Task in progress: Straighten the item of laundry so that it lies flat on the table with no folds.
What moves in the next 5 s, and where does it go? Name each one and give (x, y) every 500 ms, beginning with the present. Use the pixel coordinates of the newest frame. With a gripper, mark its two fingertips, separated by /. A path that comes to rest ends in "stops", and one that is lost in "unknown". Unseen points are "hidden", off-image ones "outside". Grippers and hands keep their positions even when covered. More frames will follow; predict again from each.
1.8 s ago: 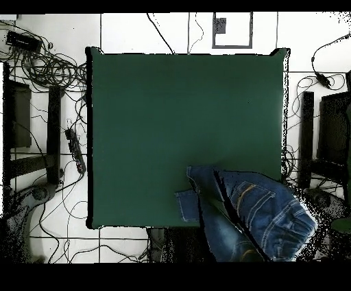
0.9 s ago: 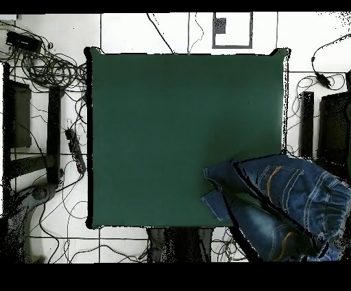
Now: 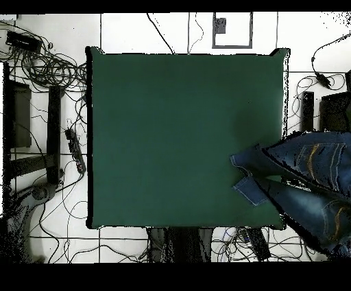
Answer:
blue denim jeans: (312, 187) (315, 179) (317, 177) (318, 178) (320, 181) (321, 183) (322, 183) (321, 180) (321, 178) (323, 176) (325, 176)

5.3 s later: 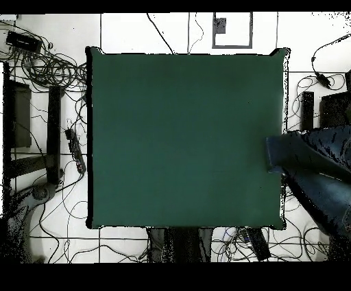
blue denim jeans: (327, 177) (329, 191) (315, 196) (307, 194) (304, 191) (309, 197) (317, 203) (327, 204) (330, 198) (330, 187) (330, 187)

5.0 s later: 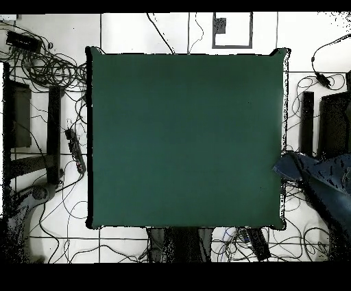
blue denim jeans: (330, 187) (331, 191) (333, 195) (334, 196) (333, 190) (331, 181) (329, 180) (327, 177) (324, 171) (322, 168) (320, 164)

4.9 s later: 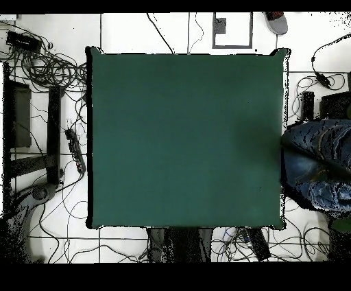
blue denim jeans: (320, 165) (317, 160) (312, 154) (307, 147) (302, 140) (291, 135) (277, 133) (262, 133) (251, 131) (243, 130) (240, 128)
gripper: outside outside (343, 161)/(343, 161) (328, 153)/(328, 153) (312, 143)/(312, 143) (293, 132)/(294, 133) (270, 128)/(271, 129) (248, 128)/(248, 129) (229, 124)/(229, 124) (215, 119)/(215, 119) (209, 112)/(209, 112)

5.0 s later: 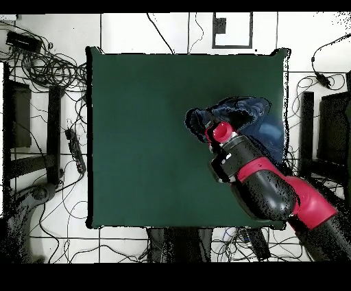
blue denim jeans: (240, 128) (236, 128) (229, 128) (222, 133) (217, 138) (214, 139) (214, 138) (213, 137) (212, 137) (210, 136) (209, 135)
gripper: (209, 112)/(209, 112) (196, 109)/(196, 110) (181, 110)/(181, 111) (161, 125)/(161, 126) (144, 139)/(144, 140) (146, 133)/(147, 134) (152, 129)/(153, 130) (152, 127)/(153, 127) (149, 122)/(150, 123) (147, 119)/(148, 120) (143, 118)/(143, 119)

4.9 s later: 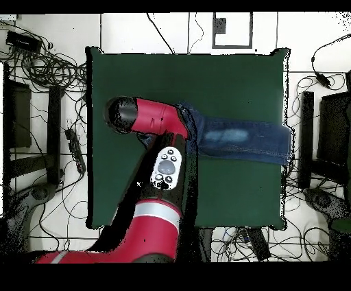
gripper: (143, 119)/(144, 119) (142, 118)/(142, 119) (139, 120)/(139, 121) (135, 123)/(136, 124) (135, 122)/(136, 122) (134, 120)/(135, 121) (134, 119)/(135, 120) (134, 116)/(135, 117) (134, 111)/(134, 112) (132, 110)/(133, 110) (131, 109)/(131, 110)

